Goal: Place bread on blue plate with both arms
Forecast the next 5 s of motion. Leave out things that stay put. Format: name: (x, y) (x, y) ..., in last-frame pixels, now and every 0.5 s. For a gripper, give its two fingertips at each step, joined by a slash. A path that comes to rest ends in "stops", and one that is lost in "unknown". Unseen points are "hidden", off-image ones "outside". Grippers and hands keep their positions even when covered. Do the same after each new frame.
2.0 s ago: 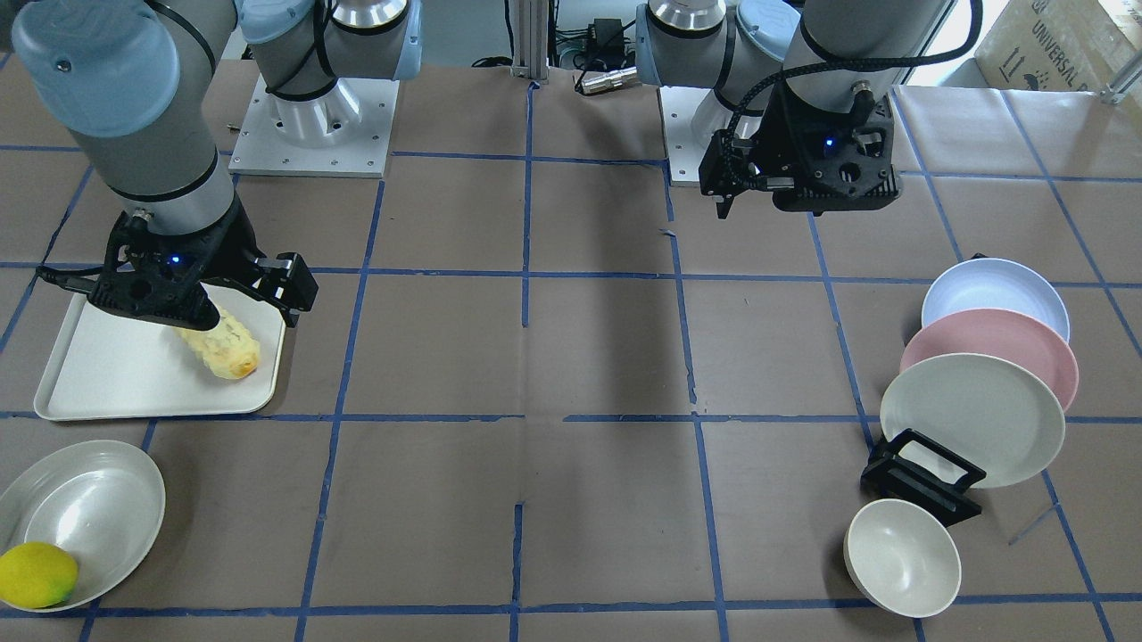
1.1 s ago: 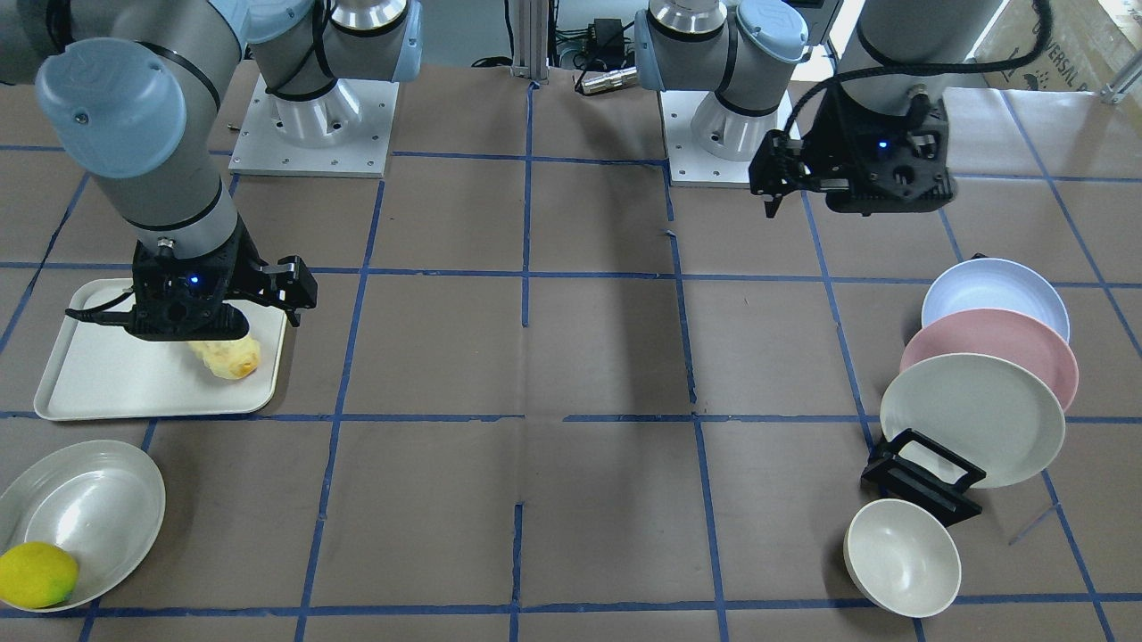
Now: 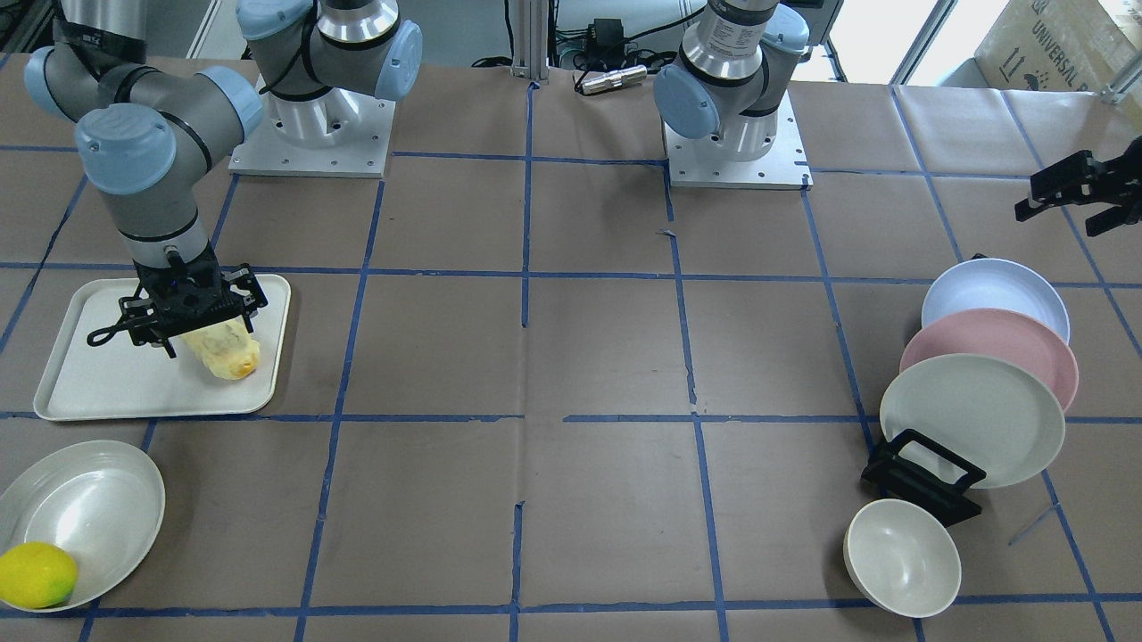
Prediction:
yellow bread loaf: (216, 341) (216, 341) (216, 341) (216, 341) (216, 344) (196, 344) (180, 328) (204, 324) (240, 328) (275, 330) (270, 318)
blue plate: (996, 316) (996, 316) (996, 316) (996, 316) (991, 311) (1001, 291) (1011, 250) (920, 249) (798, 265) (669, 287) (576, 361)
robot's left gripper: (1099, 234)/(1040, 219) (1116, 274)/(1074, 256) (1086, 328)/(1050, 312) (1063, 340)/(1032, 326) (1041, 339)/(1033, 336) (1056, 323)/(1052, 322) (1072, 270)/(1068, 269) (1058, 218)/(1054, 217) (895, 241)/(889, 240) (716, 305)/(711, 305) (616, 384)/(611, 384)
robot's right gripper: (246, 322)/(177, 343) (251, 309)/(185, 327) (246, 311)/(180, 333) (241, 317)/(176, 342) (244, 334)/(182, 361) (223, 348)/(198, 358) (181, 338)/(172, 341) (191, 338)/(181, 340) (237, 356)/(226, 358) (277, 348)/(267, 348) (271, 339)/(261, 339)

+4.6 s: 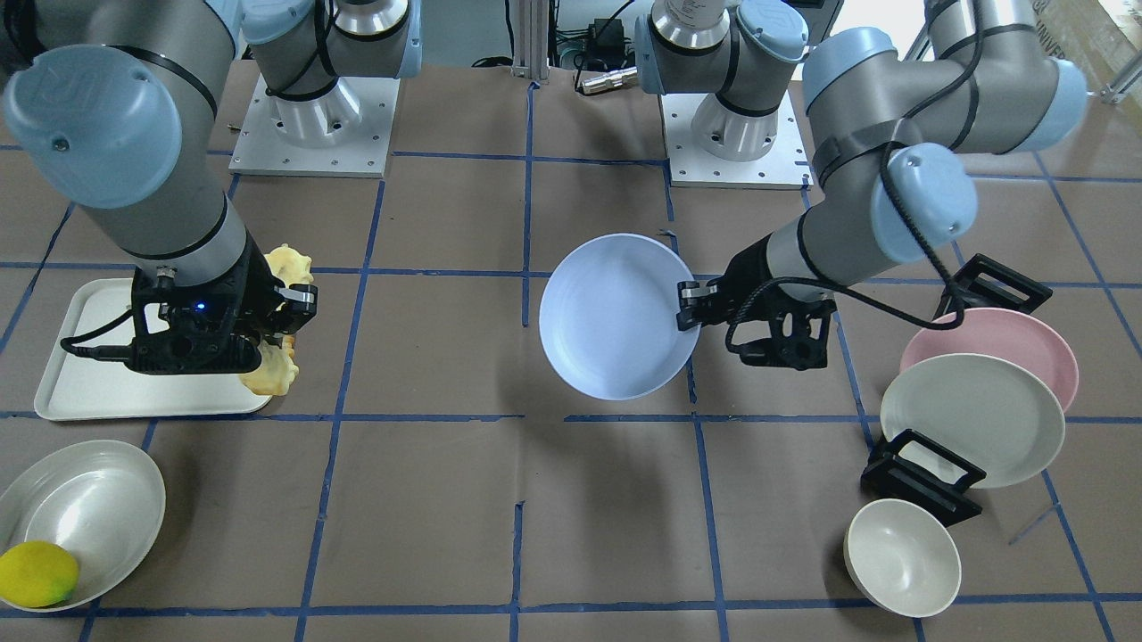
yellow bread loaf: (278, 321) (267, 318) (261, 316) (290, 331) (384, 380) (479, 429) (525, 453) stops
blue plate: (617, 316) (564, 374) (529, 413) stops
robot's left gripper: (688, 322)/(683, 322) (606, 395)/(601, 395) (599, 415)/(582, 415) (681, 383)/(625, 385) (771, 288)/(701, 288) (820, 226)/(740, 228) (815, 224)/(730, 224) (817, 221)/(732, 222) stops
robot's right gripper: (277, 343)/(267, 344) (267, 339)/(257, 339) (260, 336)/(250, 336) (300, 351)/(291, 350) (447, 421)/(439, 420) (509, 444)/(501, 443) (536, 466)/(496, 463) (540, 469)/(467, 465) (468, 457)/(389, 465) (318, 400)/(231, 407) (226, 358)/(128, 360)

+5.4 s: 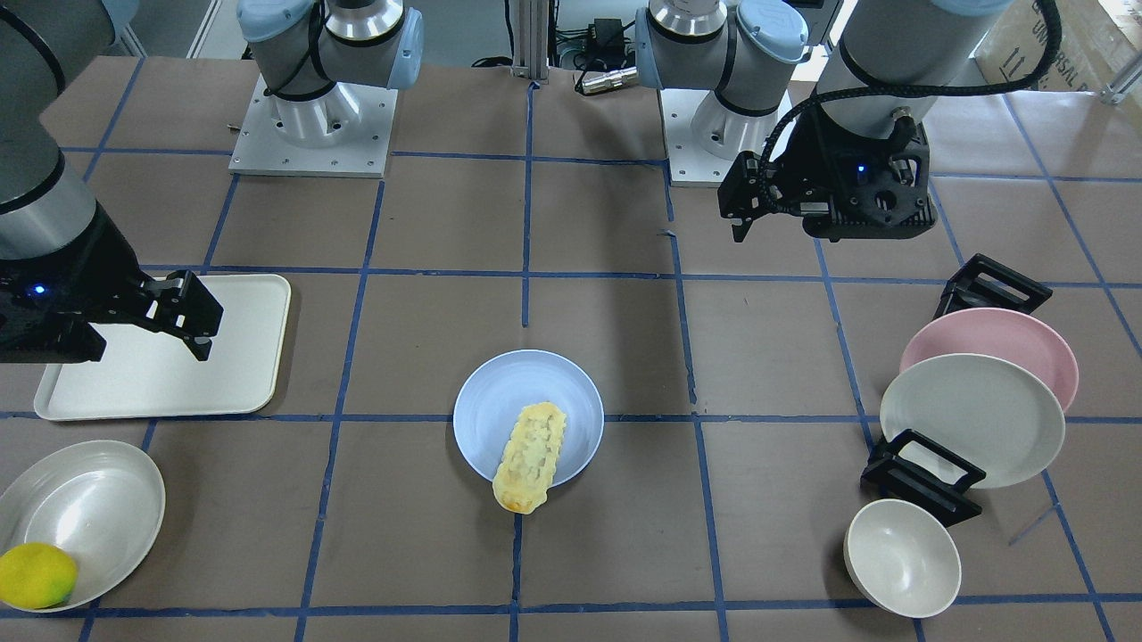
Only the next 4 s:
robot's right gripper: (204, 354)/(106, 354) (216, 355)/(119, 356) (224, 356)/(129, 358) (226, 356)/(131, 358) (227, 356)/(133, 358) (228, 356)/(134, 358) (230, 356)/(136, 358) (238, 355)/(146, 357) (238, 355)/(146, 358)

